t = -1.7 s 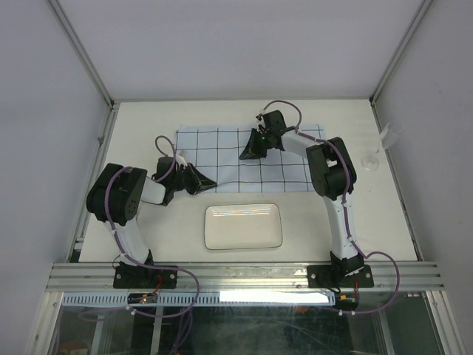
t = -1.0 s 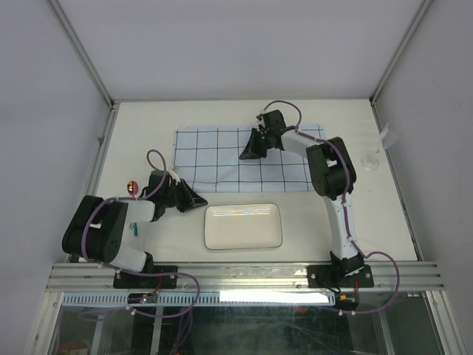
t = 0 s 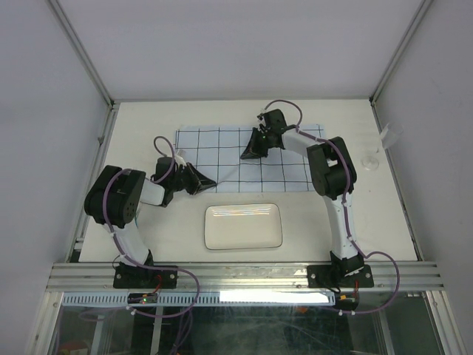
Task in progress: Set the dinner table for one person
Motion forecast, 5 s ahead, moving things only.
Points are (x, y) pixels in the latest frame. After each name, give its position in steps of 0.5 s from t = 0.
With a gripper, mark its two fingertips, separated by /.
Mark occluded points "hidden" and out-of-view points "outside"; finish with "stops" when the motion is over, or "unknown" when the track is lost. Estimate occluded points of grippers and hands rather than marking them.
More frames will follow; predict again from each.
robot's left gripper: (215, 183)/(216, 182) (215, 189)/(215, 189) (213, 195)/(213, 195) (210, 192)/(210, 192) (209, 191)/(209, 191) (204, 187)/(204, 187) (194, 188)/(195, 188) (192, 190)/(192, 190) (179, 137)/(180, 137) (175, 108)/(182, 104) (176, 118)/(183, 116)
robot's right gripper: (243, 157)/(243, 157) (246, 156)/(246, 156) (254, 154)/(254, 154) (274, 140)/(274, 140) (284, 140)/(284, 140) (286, 141)/(286, 141) (289, 143)/(289, 143) (289, 148)/(289, 148) (289, 148)/(289, 148) stops

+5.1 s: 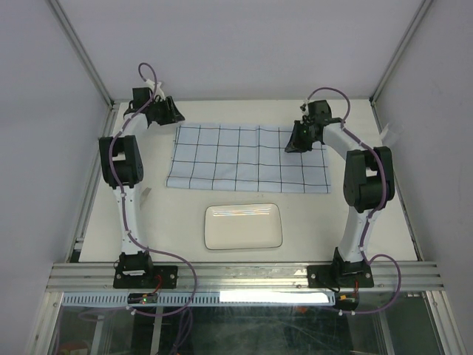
robot's left gripper: (177, 120)/(184, 118) (178, 123)/(184, 122) (181, 124)/(182, 123) (181, 124)/(182, 123) (180, 119)/(180, 119) (180, 126)/(180, 126) (180, 133)/(181, 133) (177, 122)/(180, 121) (178, 118)/(183, 117) (180, 123)/(185, 121) (182, 123)/(183, 123)

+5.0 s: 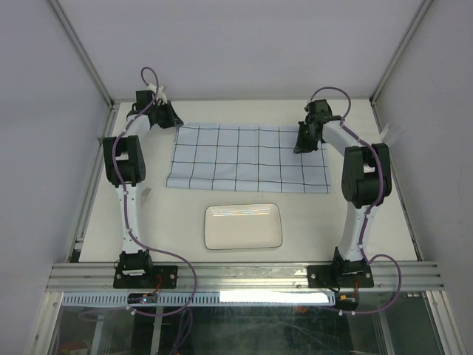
robot's left gripper: (182, 123)/(183, 123) (185, 123)/(185, 123) (183, 124)/(183, 124) (181, 125)/(181, 125) (180, 131)/(180, 131) (181, 132)/(182, 132) (183, 127)/(185, 127) (165, 107)/(182, 102) (177, 109)/(193, 105) (187, 116)/(202, 113) (180, 117)/(195, 115)

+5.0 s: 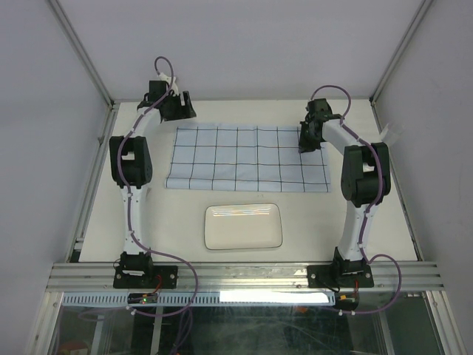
robot's left gripper: (180, 117)/(195, 115) (180, 121)/(190, 119) (187, 122)/(188, 122) (188, 124)/(188, 124) (185, 120)/(186, 120) (184, 133)/(184, 133) (179, 120)/(180, 120) (181, 134)/(181, 133) (176, 131)/(183, 130) (166, 104)/(175, 102) (185, 110)/(190, 109)

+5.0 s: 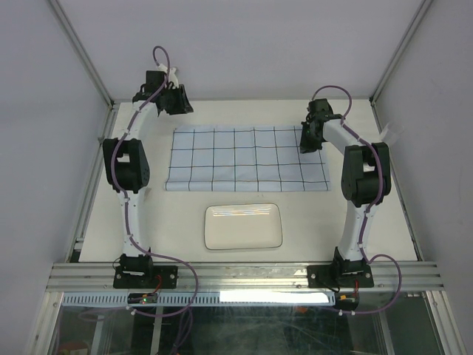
robot's left gripper: (186, 111)/(192, 110) (194, 129)/(198, 128) (187, 131)/(191, 130) (179, 127)/(184, 126) (172, 119)/(178, 117) (165, 119)/(172, 117) (168, 126)/(174, 124) (171, 129)/(177, 126) (173, 128)/(179, 125) (176, 126)/(181, 124) (179, 127)/(184, 125)
robot's right gripper: (302, 151)/(303, 151) (302, 151)/(303, 151) (305, 151)/(306, 151) (314, 137)/(315, 137) (321, 125)/(325, 127) (317, 117)/(324, 119) (316, 121)/(323, 122) (313, 123)/(320, 124) (314, 123)/(317, 123) stops

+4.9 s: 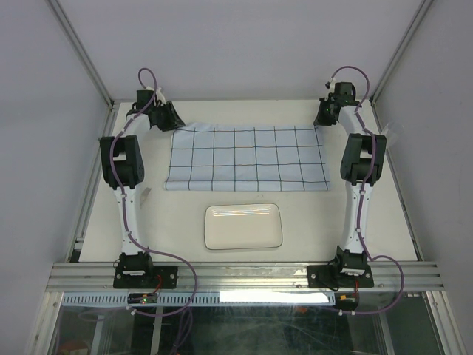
robot's left gripper: (179, 127)/(184, 124) (179, 127)/(184, 125) (177, 122)/(183, 119) (180, 141)/(186, 138) (181, 140)/(186, 138) (179, 143)/(184, 140) (175, 147)/(180, 145) (183, 146)/(188, 144) (186, 143)/(191, 141) (185, 138)/(190, 136) (183, 151)/(186, 150)
robot's right gripper: (315, 123)/(315, 123) (316, 123)/(316, 123) (318, 112)/(318, 112) (315, 129)/(315, 129) (316, 132)/(316, 132) (318, 131)/(318, 131) (322, 136)/(322, 136) (322, 134)/(322, 134) (318, 126)/(336, 127) (320, 101)/(340, 99) (306, 136)/(306, 136)

